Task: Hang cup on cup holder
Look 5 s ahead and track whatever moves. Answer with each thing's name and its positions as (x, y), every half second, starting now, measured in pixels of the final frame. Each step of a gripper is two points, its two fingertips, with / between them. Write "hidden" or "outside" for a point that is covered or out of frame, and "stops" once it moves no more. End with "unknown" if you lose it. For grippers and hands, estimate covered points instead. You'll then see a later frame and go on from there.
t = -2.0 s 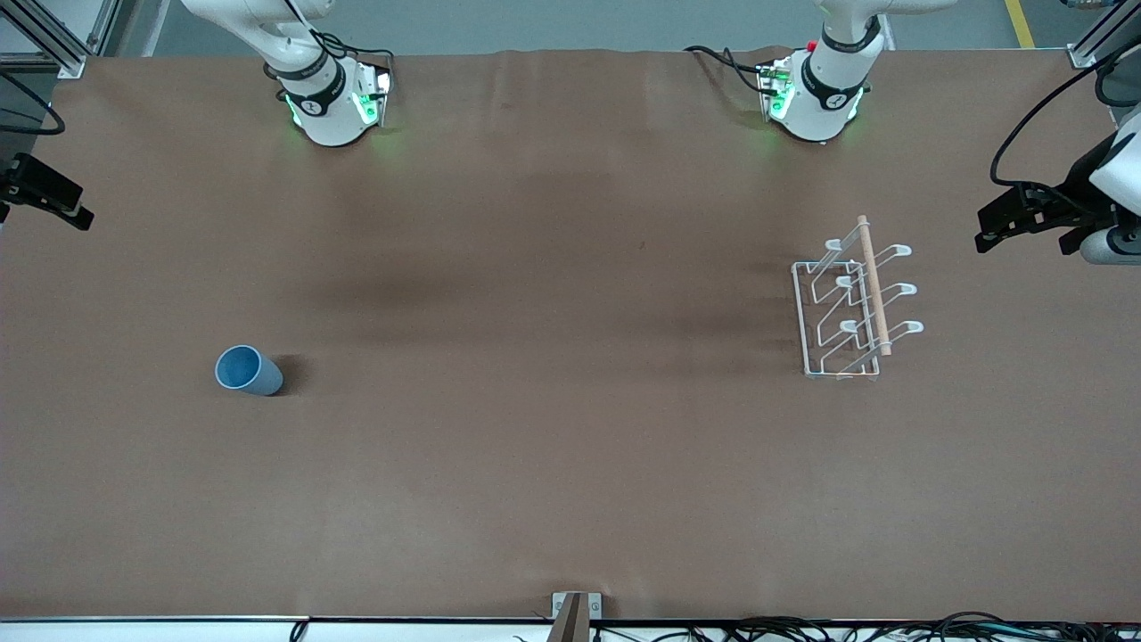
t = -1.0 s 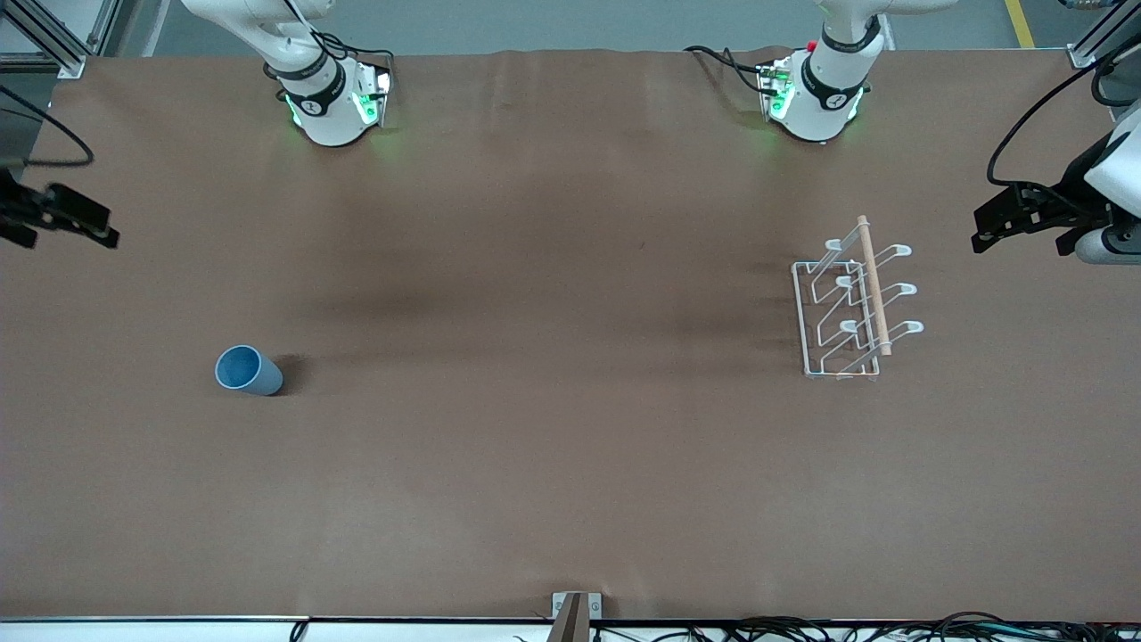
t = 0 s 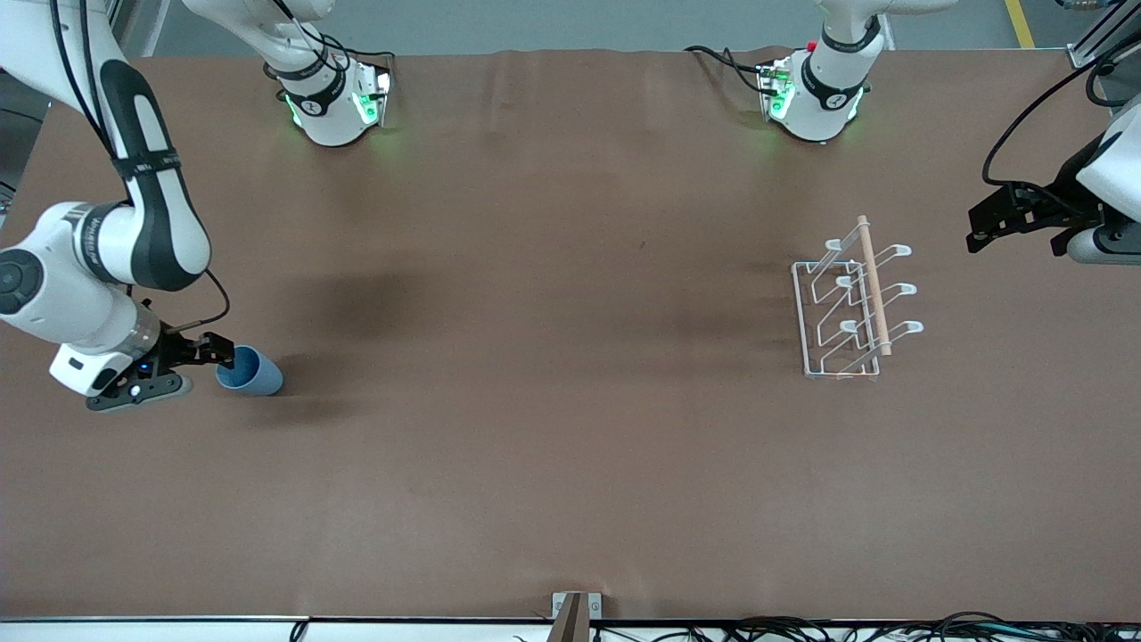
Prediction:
blue cup: (248, 371) (250, 370) (250, 360) (251, 350) (317, 328) (441, 283) (528, 242) (559, 230) (565, 228) stops
robot's left gripper: (973, 247)/(1051, 249) (972, 247)/(1049, 249) (971, 247)/(1048, 249) (968, 250)/(1044, 252) (964, 250)/(1041, 253) (926, 239)/(1000, 264) (822, 214)/(880, 261) (679, 173)/(714, 230) (611, 170)/(639, 230) (568, 193)/(593, 252) (552, 212)/(573, 259)
robot's right gripper: (172, 377)/(226, 364) (195, 381)/(241, 369) (221, 380)/(237, 375) (225, 368)/(227, 367) (283, 332)/(285, 332) (433, 289)/(434, 288) (514, 243)/(515, 243) (552, 232)/(553, 231) stops

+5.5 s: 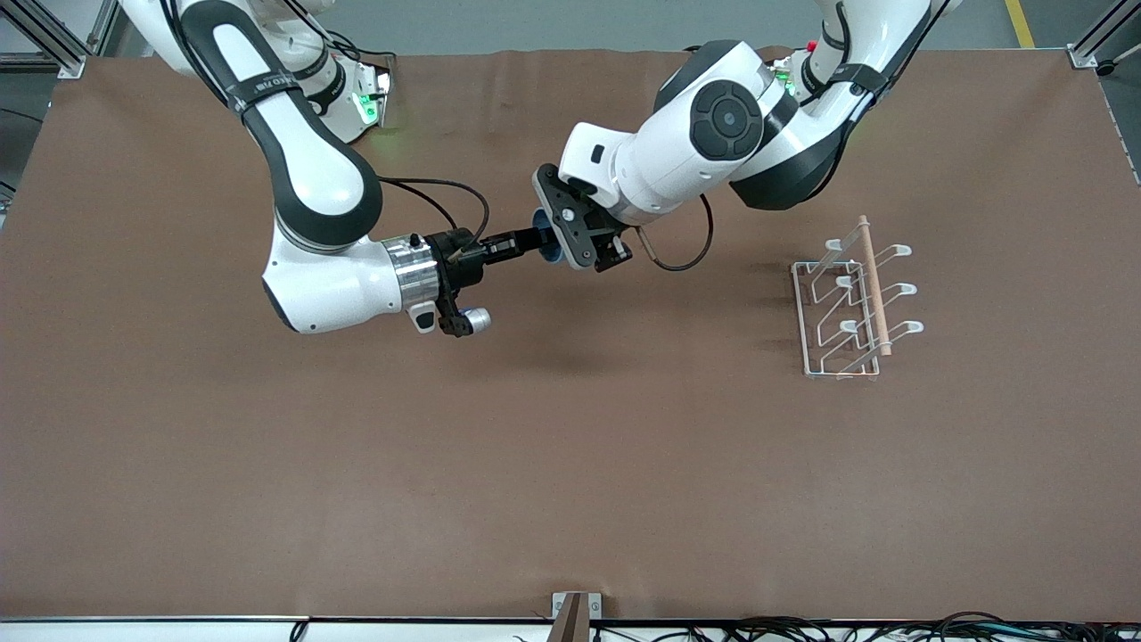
blue cup: (576, 232) (687, 248) (799, 265) (861, 298) (866, 316) (841, 336) hidden (833, 333) stops
robot's left gripper: (560, 210)/(580, 255) (667, 229)/(689, 270) (786, 253)/(800, 295) (863, 284)/(870, 327) (881, 300)/(885, 342) (866, 287)/(881, 337) (885, 302)/(929, 341) (916, 294)/(994, 297) (967, 256)/(1042, 250) (979, 228)/(1057, 222) (982, 220)/(1061, 213)
robot's right gripper: (554, 233)/(561, 231) (466, 265)/(497, 252) (301, 322)/(351, 315) (130, 353)/(194, 356) (34, 269)/(105, 278) (16, 253)/(89, 262) stops

